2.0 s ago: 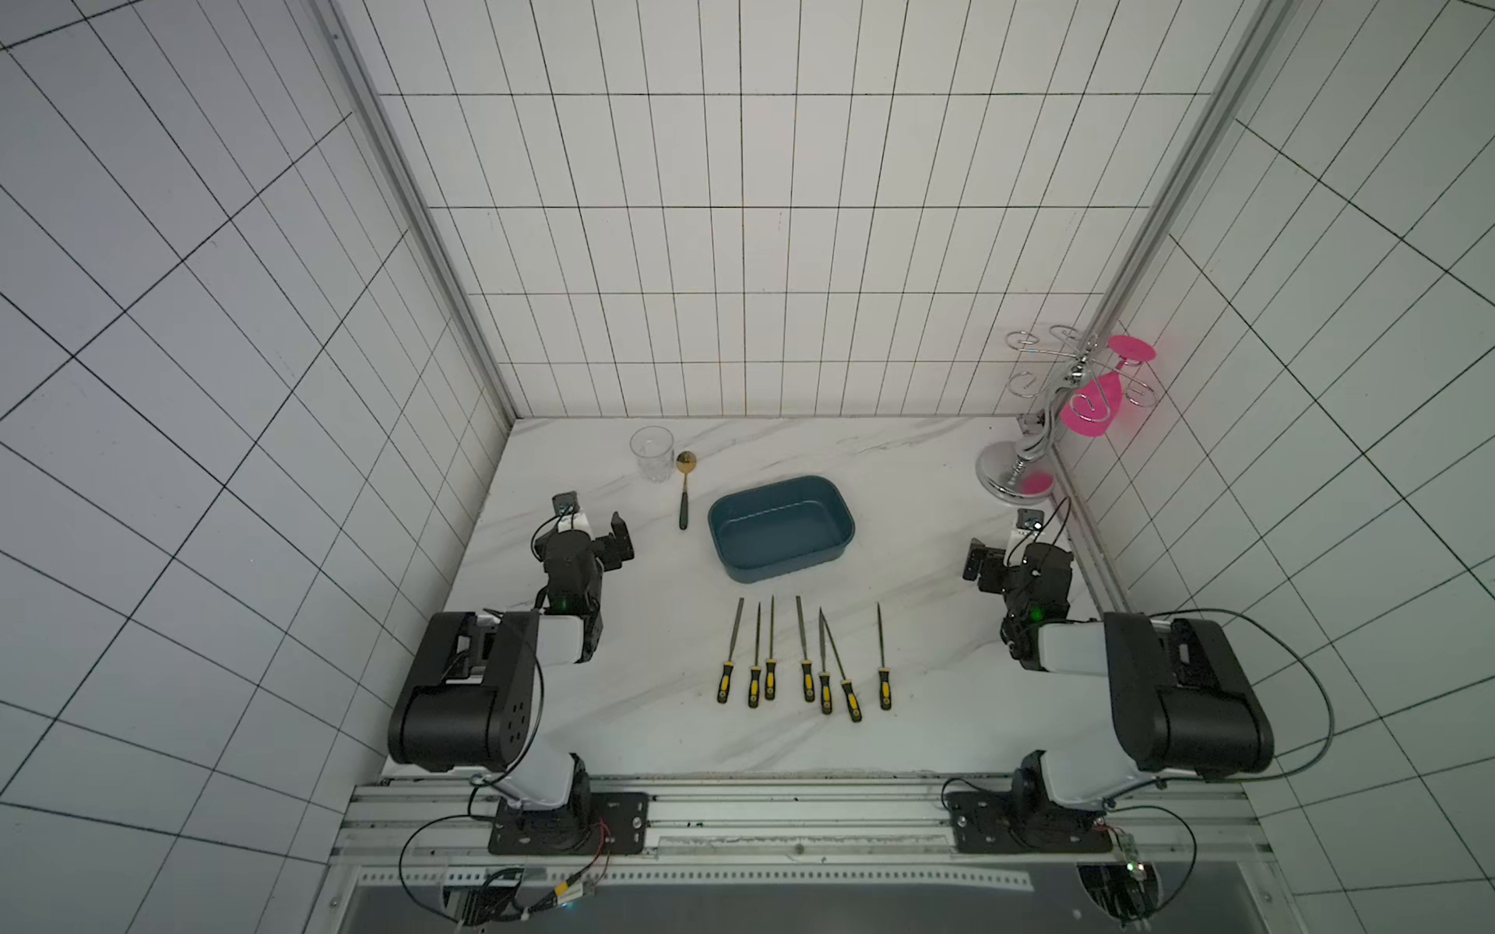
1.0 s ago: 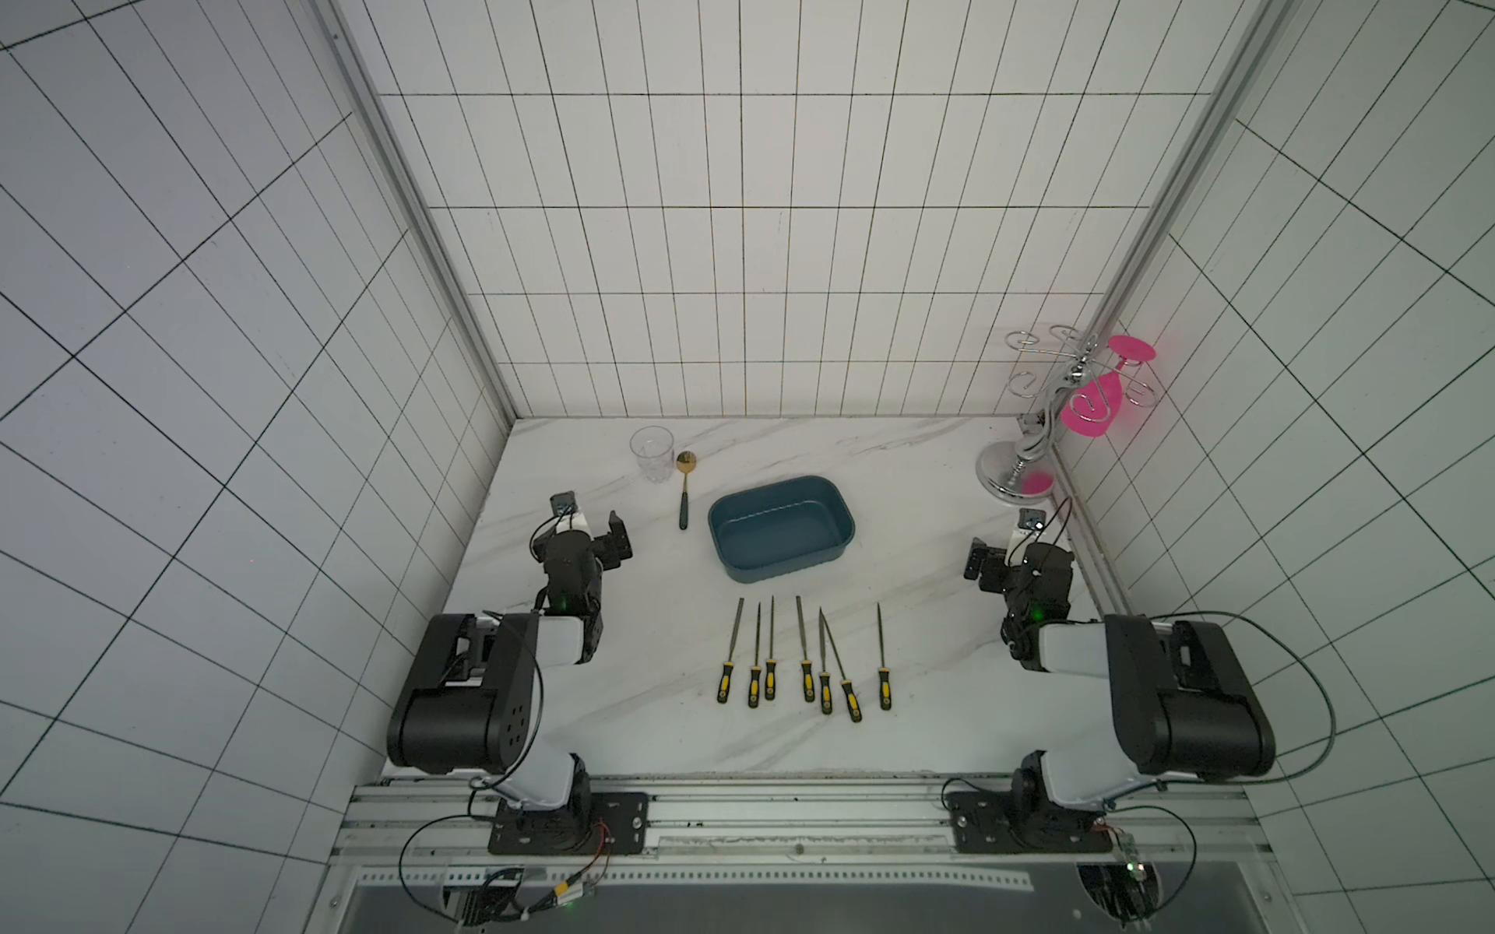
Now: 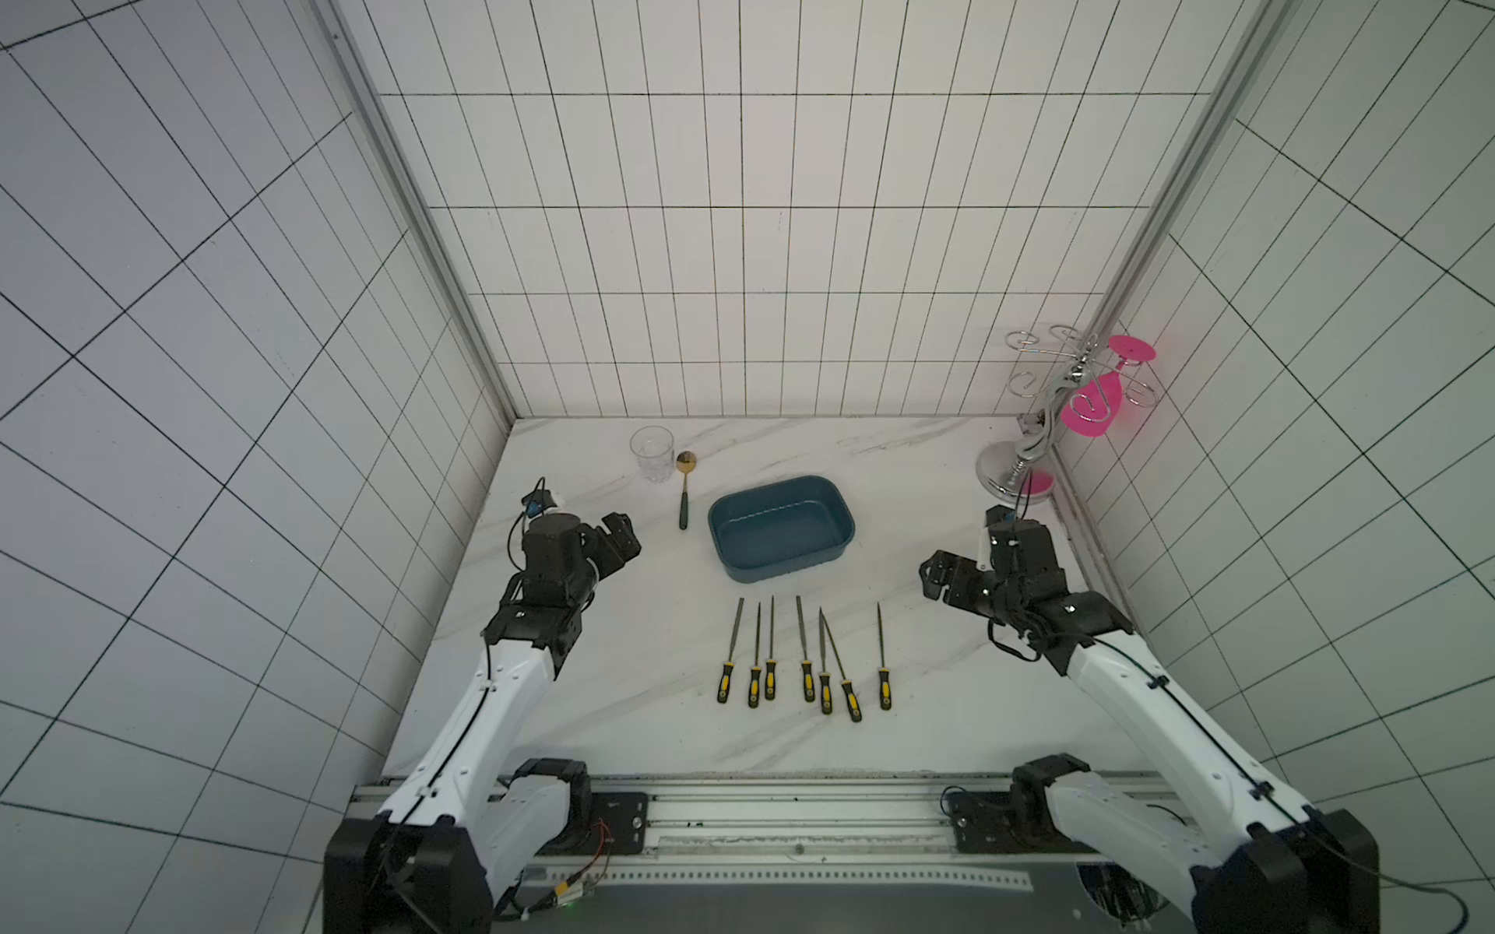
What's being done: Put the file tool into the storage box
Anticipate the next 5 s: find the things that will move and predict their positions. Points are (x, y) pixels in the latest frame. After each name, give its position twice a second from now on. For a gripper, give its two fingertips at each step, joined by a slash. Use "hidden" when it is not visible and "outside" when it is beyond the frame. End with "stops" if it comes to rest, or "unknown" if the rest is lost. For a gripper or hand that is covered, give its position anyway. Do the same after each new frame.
file with black and yellow handle: (883, 661) (883, 661) (883, 661) (883, 661) (883, 661) (884, 661) (885, 661) (885, 661) (885, 659) (885, 647) (878, 602)
robot's left gripper: (579, 548)/(626, 519) (590, 591)/(636, 564) (601, 575)/(646, 549) (611, 571)/(656, 548) (614, 571)/(659, 549) (613, 571)/(658, 549) (612, 570)/(657, 548) (612, 570)/(657, 548) (612, 570)/(657, 548) (612, 570)/(657, 548) (620, 529)/(668, 511)
robot's right gripper: (920, 568)/(969, 582) (888, 643)/(931, 648) (869, 680)/(912, 683) (870, 686)/(905, 687) (870, 685)/(896, 685) (881, 677)/(889, 677) (877, 676)/(898, 676) (875, 688)/(893, 688) (874, 685)/(882, 684) (886, 680)/(894, 680) (877, 625)/(885, 624)

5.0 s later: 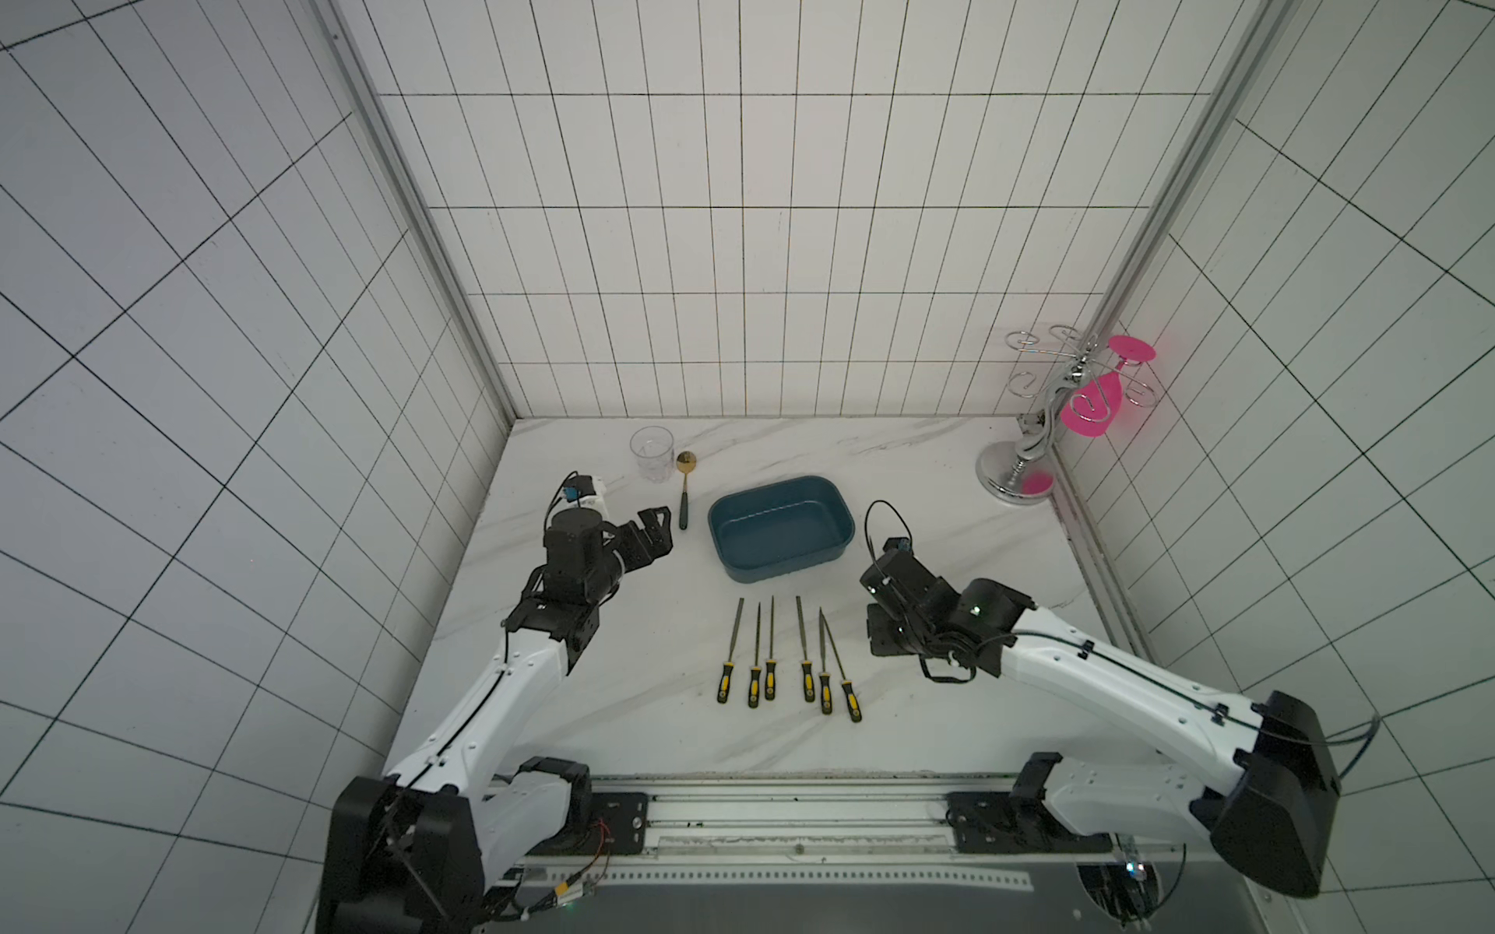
file with black and yellow handle: (878, 602) (818, 514) (785, 493) (768, 516) stops
robot's left gripper: (620, 530)/(667, 511) (615, 530)/(663, 513) (611, 535)/(659, 517) (612, 535)/(660, 517) (614, 536)/(663, 518) (652, 543)/(702, 535) (664, 546)/(715, 541) (661, 542)/(712, 537) (647, 541)/(700, 533) stops
robot's right gripper: (877, 625)/(885, 624) (815, 534)/(822, 534) (780, 507)/(787, 510) (764, 506)/(789, 517) (785, 479)/(814, 486) (844, 529)/(900, 523) (884, 603)/(938, 597) (872, 659)/(916, 652) (849, 685)/(884, 676) (845, 713)/(878, 701) (841, 715)/(873, 702)

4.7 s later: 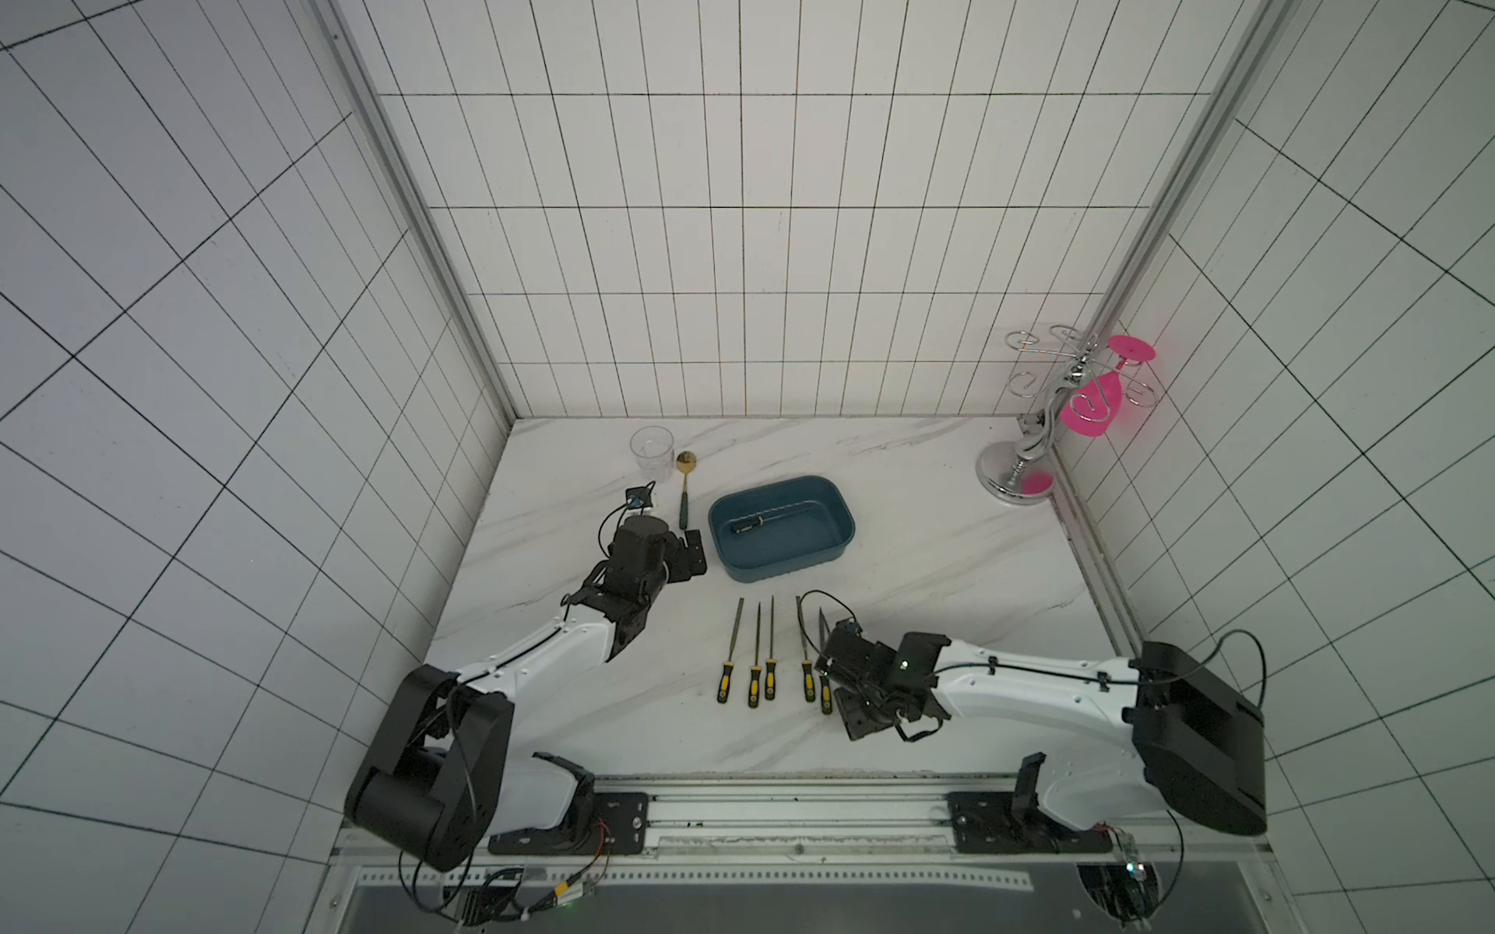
file with black and yellow handle: (843, 675) (843, 675) (843, 673) (848, 665) (867, 628) (852, 561) (813, 519) (788, 514) (771, 523) stops
robot's right gripper: (845, 718)/(876, 705) (841, 716)/(872, 703) (839, 710)/(860, 702) (851, 695)/(860, 692) (866, 664)/(875, 662) (836, 575)/(843, 577) (793, 529)/(799, 532) (770, 526)/(776, 530) (743, 508)/(762, 527) (763, 474)/(786, 488) (837, 510)/(867, 514)

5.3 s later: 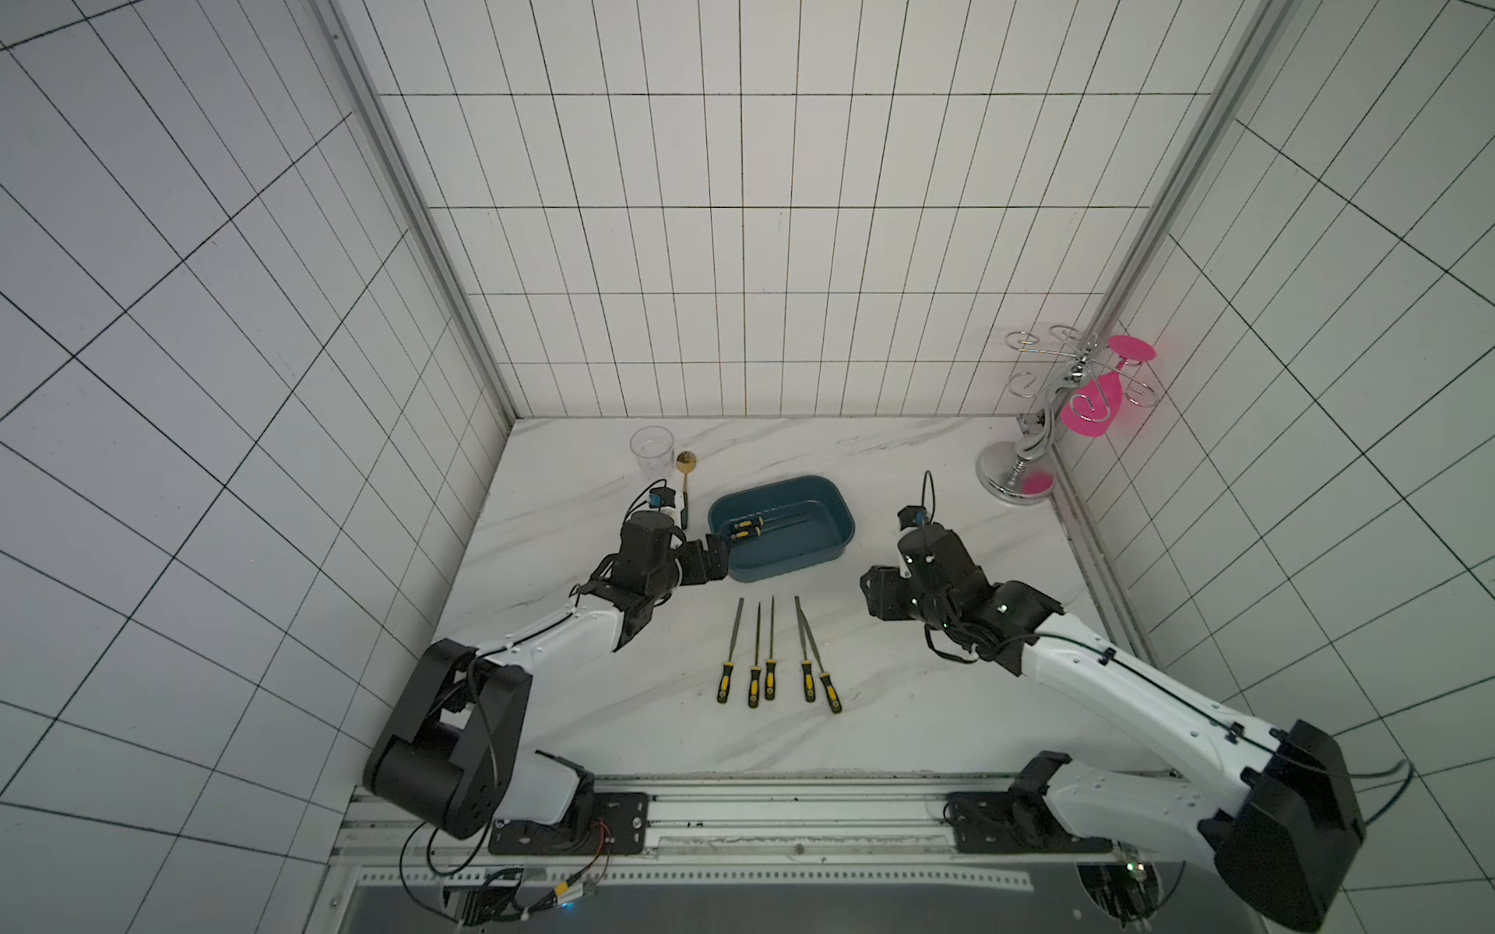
file with black and yellow handle: (820, 668) (820, 668) (820, 668) (820, 668) (821, 667) (826, 658) (845, 622) (825, 562) (792, 516) stops
robot's left gripper: (681, 547)/(729, 542) (655, 543)/(701, 529) (655, 544)/(701, 530) (654, 545)/(700, 531) (654, 545)/(700, 531) (654, 545)/(700, 531) (651, 542)/(698, 528) (636, 541)/(684, 526) stops
robot's right gripper: (858, 581)/(889, 580) (843, 661)/(868, 652) (829, 695)/(854, 681) (817, 700)/(842, 685) (820, 698)/(841, 686) (830, 693)/(838, 689) (851, 659)/(858, 656) (820, 561)/(826, 556) (808, 526)/(812, 521) (804, 533)/(815, 516) (805, 498)/(824, 479)

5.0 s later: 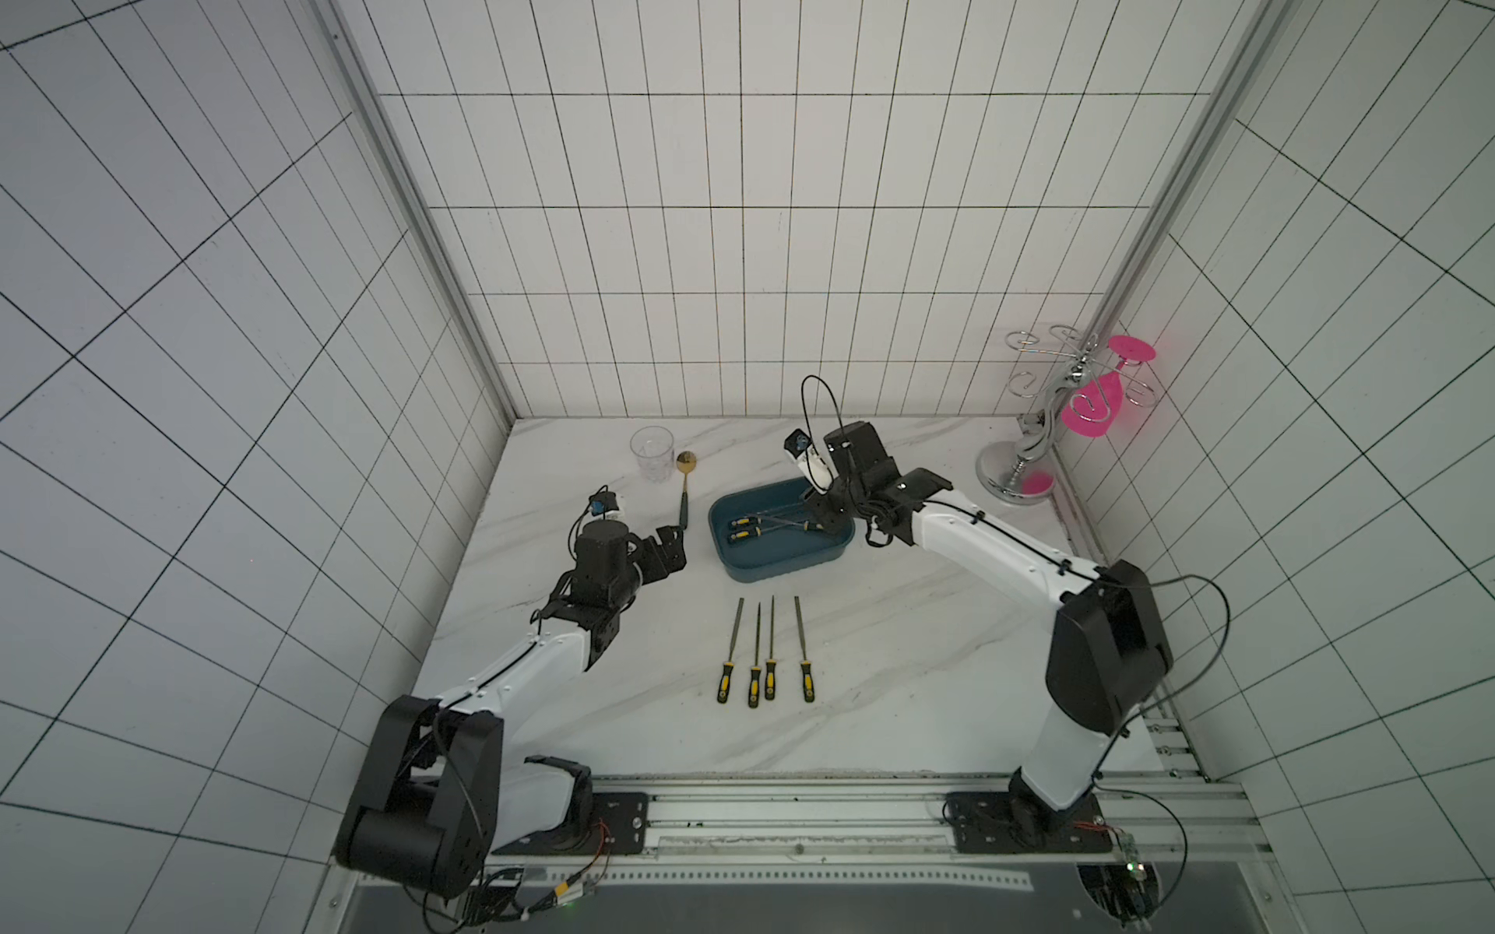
robot's left gripper: (633, 546)/(681, 530) (660, 546)/(709, 538) (671, 541)/(719, 536) (676, 539)/(724, 536) (654, 542)/(704, 534) (642, 540)/(693, 529) stops
robot's right gripper: (805, 498)/(824, 479) (827, 532)/(853, 517) (845, 582)/(890, 558) (876, 611)/(924, 594) (862, 651)/(902, 642) (834, 665)/(869, 654) (804, 680)/(836, 667) (792, 690)/(821, 676) (793, 693)/(817, 679) (803, 686)/(814, 680) (824, 670)/(832, 666)

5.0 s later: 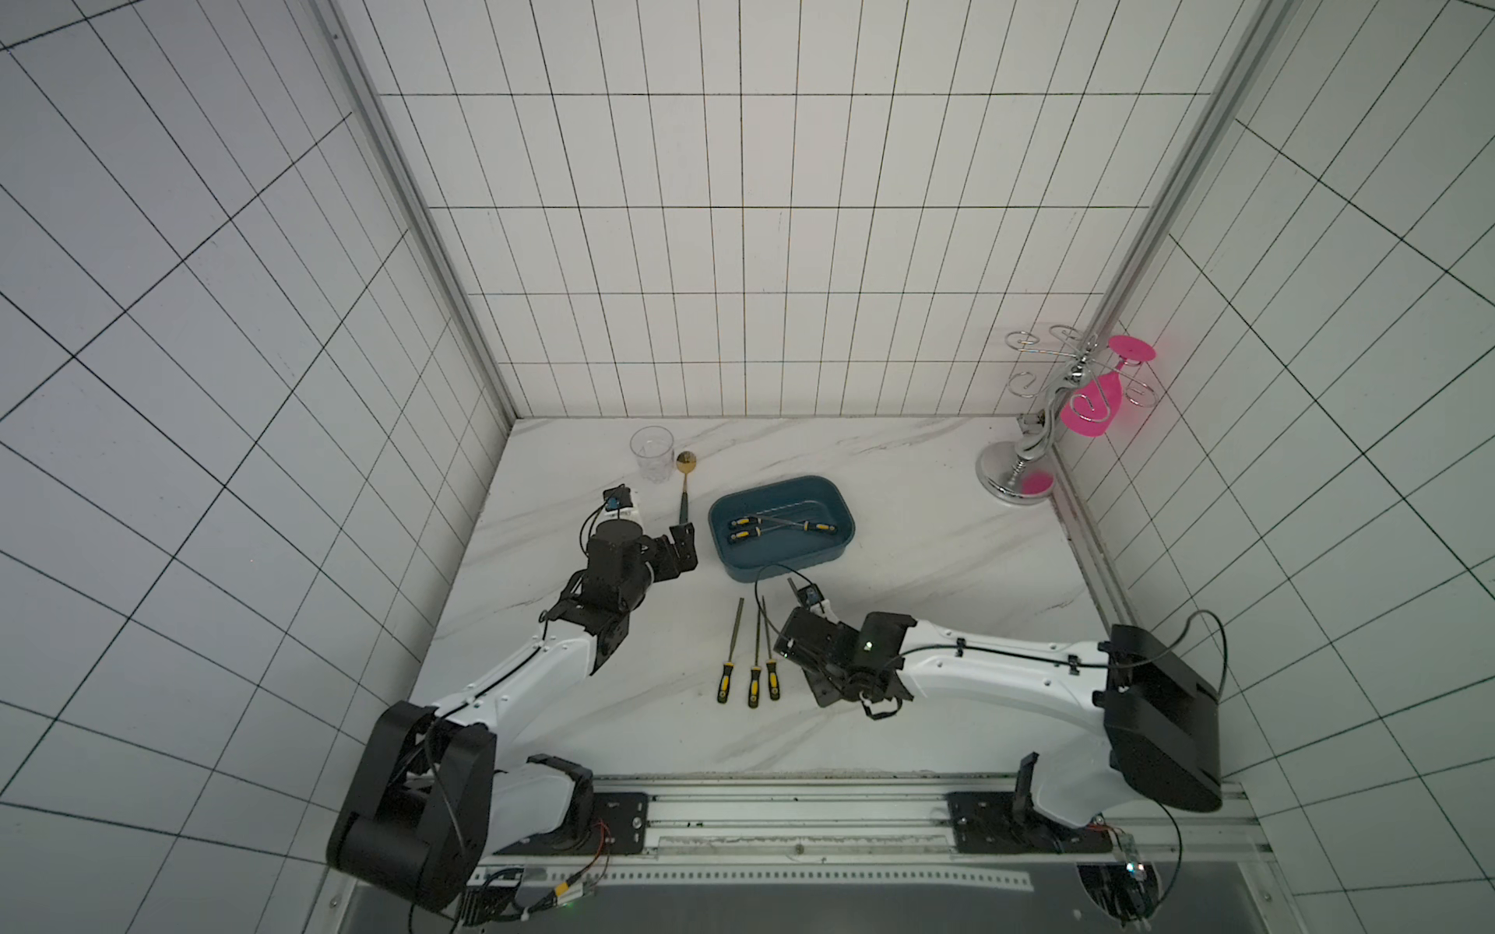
file with black and yellow handle: (811, 640) (812, 590) (797, 545) (788, 531) stops
robot's right gripper: (825, 668)/(833, 664) (845, 607)/(853, 600) (823, 561)/(828, 554) (812, 532)/(816, 525) (807, 538)/(819, 510) (813, 514)/(835, 487) (841, 510)/(894, 482) (869, 517)/(926, 505) (820, 597)/(871, 584) (775, 676)/(820, 657) (763, 678)/(807, 659)

